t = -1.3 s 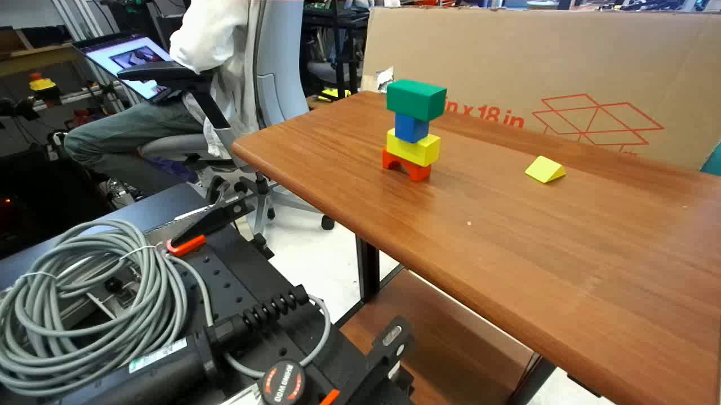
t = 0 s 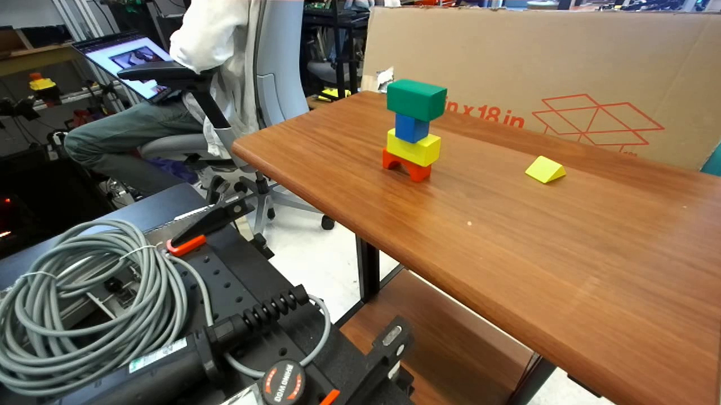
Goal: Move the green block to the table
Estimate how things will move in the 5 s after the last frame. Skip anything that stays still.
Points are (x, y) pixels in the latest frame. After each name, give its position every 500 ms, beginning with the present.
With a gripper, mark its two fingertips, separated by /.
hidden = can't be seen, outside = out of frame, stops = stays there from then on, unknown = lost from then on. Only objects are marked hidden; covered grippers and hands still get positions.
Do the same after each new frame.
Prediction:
green rectangular block: (417, 100) (417, 100) (417, 100) (417, 100) (417, 100) (418, 94) (378, 80) (321, 73) (300, 110) (309, 127) (314, 136)
black robot gripper: outside (388, 29)/(473, 32) (382, 57)/(457, 66) (388, 77)/(453, 89) (394, 96)/(448, 111) (398, 94)/(442, 110) (360, 80)/(400, 93) (306, 72)/(342, 83) (286, 109)/(319, 121) (295, 123)/(326, 136) (299, 127)/(335, 140)

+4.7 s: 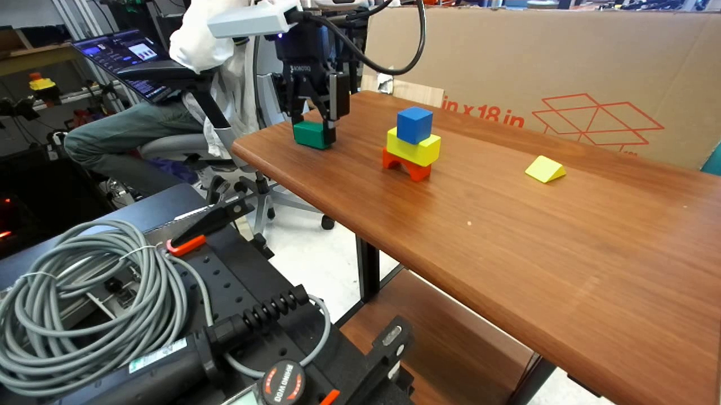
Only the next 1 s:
black robot gripper: (299, 129)/(329, 143) (299, 121)/(342, 134) (311, 62)/(366, 74)

